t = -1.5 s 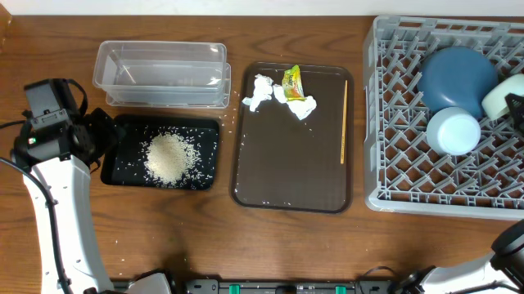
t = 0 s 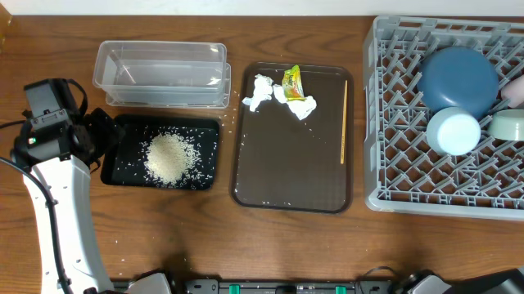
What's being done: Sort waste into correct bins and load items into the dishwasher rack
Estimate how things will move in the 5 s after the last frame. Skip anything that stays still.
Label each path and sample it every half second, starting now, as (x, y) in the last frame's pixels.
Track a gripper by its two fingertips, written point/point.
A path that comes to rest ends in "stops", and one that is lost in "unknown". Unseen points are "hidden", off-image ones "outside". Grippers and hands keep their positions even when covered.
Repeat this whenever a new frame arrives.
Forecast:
right gripper: outside (509, 120)/(521, 136) (512, 122)/(522, 136) (512, 121)/(522, 137) (508, 118)/(522, 139) outside (505, 114)/(521, 135) (511, 123)/(522, 139) (514, 127)/(522, 140) (517, 129)/(522, 139) (518, 129)/(522, 137)

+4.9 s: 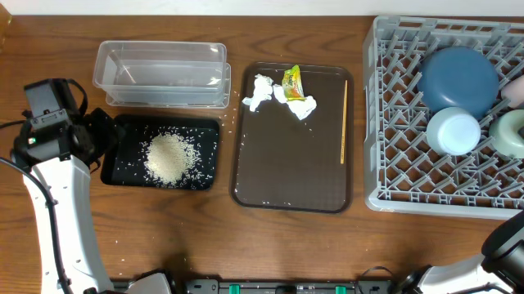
right gripper: (518, 131)/(522, 138) (517, 125)/(522, 135) (486, 81)/(489, 97) (411, 50)/(412, 72) (353, 59)/(354, 82) (311, 76)/(316, 96) (311, 93)/(330, 105) (311, 110)/(344, 113) (315, 119)/(352, 120) (317, 125)/(354, 126) (331, 127)/(345, 128)

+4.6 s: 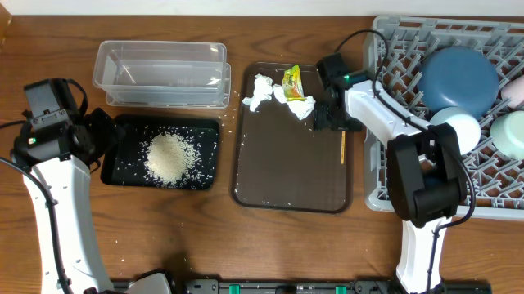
wooden chopstick: (344, 123) (340, 123) (334, 122) (353, 89) (382, 64) (396, 65) hidden hidden hidden hidden hidden
right gripper: (318, 126)/(355, 127) (334, 127)/(343, 128) (331, 127)/(337, 127) (350, 99)/(355, 100) (377, 84)/(383, 85) (387, 83)/(393, 86) (367, 83)/(370, 95) (305, 82)/(316, 100) (321, 71)/(325, 91) (392, 84)/(408, 88) (395, 85)/(410, 89)

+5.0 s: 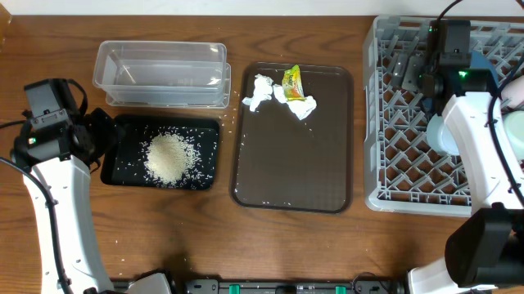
yellow snack wrapper: (292, 83) (292, 83) (292, 83) (292, 83) hidden hidden hidden hidden (287, 82) hidden (173, 76)
left gripper: (123, 131)/(120, 137) (198, 122)/(196, 132) (258, 102)/(257, 118) (288, 74)/(287, 96) (289, 79)/(290, 94) (289, 83)/(293, 92) (289, 86)/(294, 89) (286, 82)/(291, 85) (254, 68)/(259, 70) (184, 56)/(189, 57) (163, 66)/(178, 68)

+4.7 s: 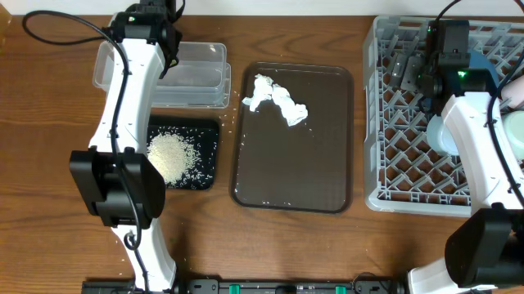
larger crumpled white tissue: (290, 106) (290, 106) (290, 106) (290, 106) (290, 109) hidden hidden hidden (192, 88) stops
left gripper: (161, 60)/(165, 62) (165, 69)/(186, 72) (267, 83)/(287, 90) (282, 107)/(305, 118) (286, 104)/(293, 109) (276, 82)/(282, 85) (193, 64)/(200, 67) (167, 73)/(177, 72) (182, 83)/(206, 69) (236, 78)/(259, 78) (255, 93)/(290, 97)

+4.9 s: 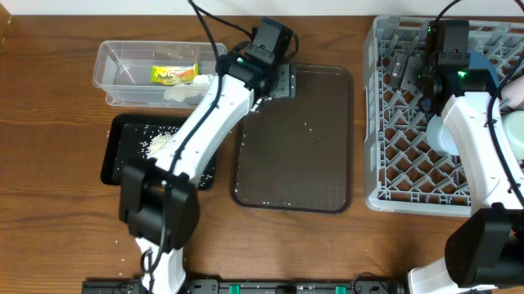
smaller crumpled white tissue: (259, 93) hidden hidden hidden hidden hidden hidden hidden (181, 82) hidden hidden
left gripper: (255, 91)/(290, 95) (252, 100)/(292, 105) (252, 99)/(289, 102) (253, 96)/(282, 100) (258, 97)/(273, 100) (246, 92)/(253, 94) (209, 78)/(215, 80) (178, 69)/(184, 70) (168, 71)/(193, 69) (177, 88)/(199, 75) (176, 103)/(196, 91)

